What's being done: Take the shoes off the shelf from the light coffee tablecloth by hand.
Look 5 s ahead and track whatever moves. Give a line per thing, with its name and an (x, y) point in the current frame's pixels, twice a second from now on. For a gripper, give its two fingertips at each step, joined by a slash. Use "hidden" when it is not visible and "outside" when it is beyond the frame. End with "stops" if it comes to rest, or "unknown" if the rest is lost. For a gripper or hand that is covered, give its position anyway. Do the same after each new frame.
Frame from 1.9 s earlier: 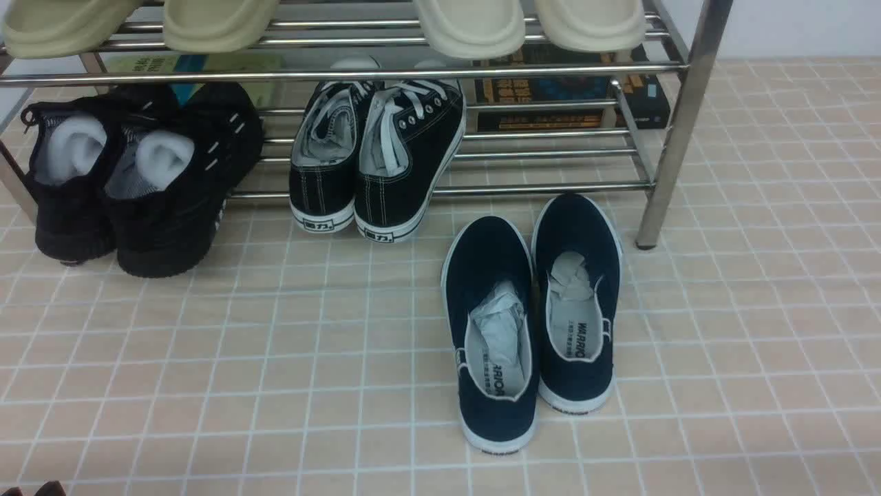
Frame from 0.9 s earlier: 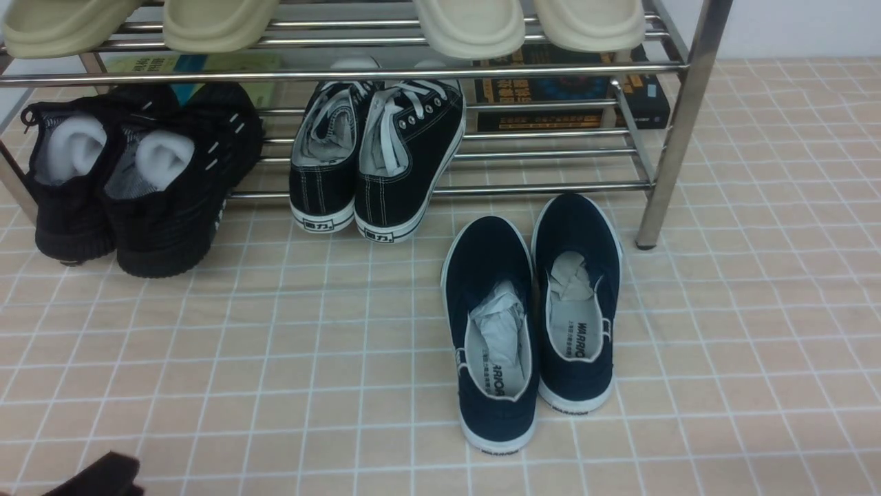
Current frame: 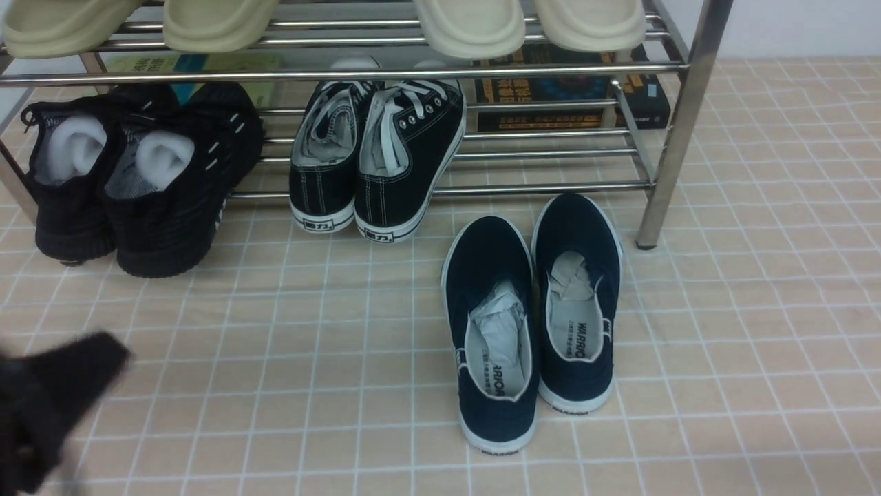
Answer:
black knit sneaker: (182, 179) (182, 179) (182, 179) (182, 179) (168, 185) (115, 229) (111, 342) (150, 324) (186, 321) (201, 329) (211, 338)
robot's left gripper: (82, 356)/(82, 356) (111, 248)/(119, 245) (141, 179)/(190, 172) (175, 187)/(219, 186) (216, 180)/(217, 180) (128, 188)/(129, 188) (130, 327)/(132, 327) (185, 300)/(187, 300) (219, 297)/(220, 297) (234, 306)/(258, 308) (101, 194)/(107, 195)

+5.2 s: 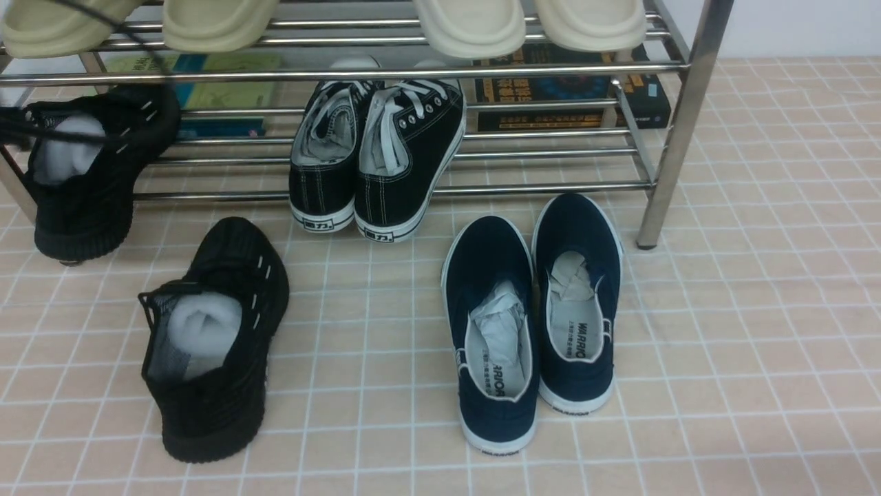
black knit sneaker: (96, 168) (96, 168) (96, 168) (96, 168) (98, 168) (93, 177) (71, 225) (57, 282) (69, 304) (80, 325) (87, 340)
robot's left gripper: outside outside outside/(24, 155) (17, 210)/(66, 173) (68, 200)/(104, 180) (59, 204)/(61, 203) outside outside (12, 354)/(15, 352) (19, 365)/(22, 363) (36, 363)/(39, 361)

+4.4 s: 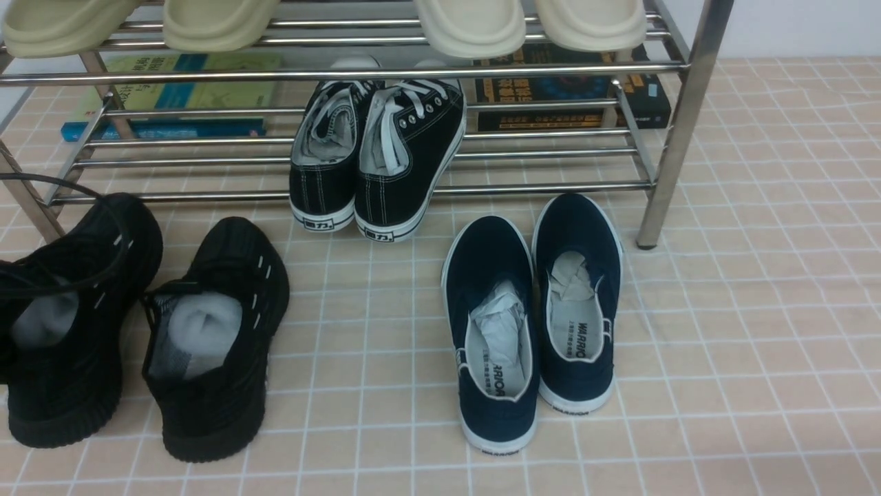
black knit sneaker: (78, 322) (86, 337) (93, 351) stops
robot's left gripper: (19, 362)/(22, 360) (29, 365)/(32, 363) (30, 371)/(59, 357) outside outside outside outside outside outside outside outside

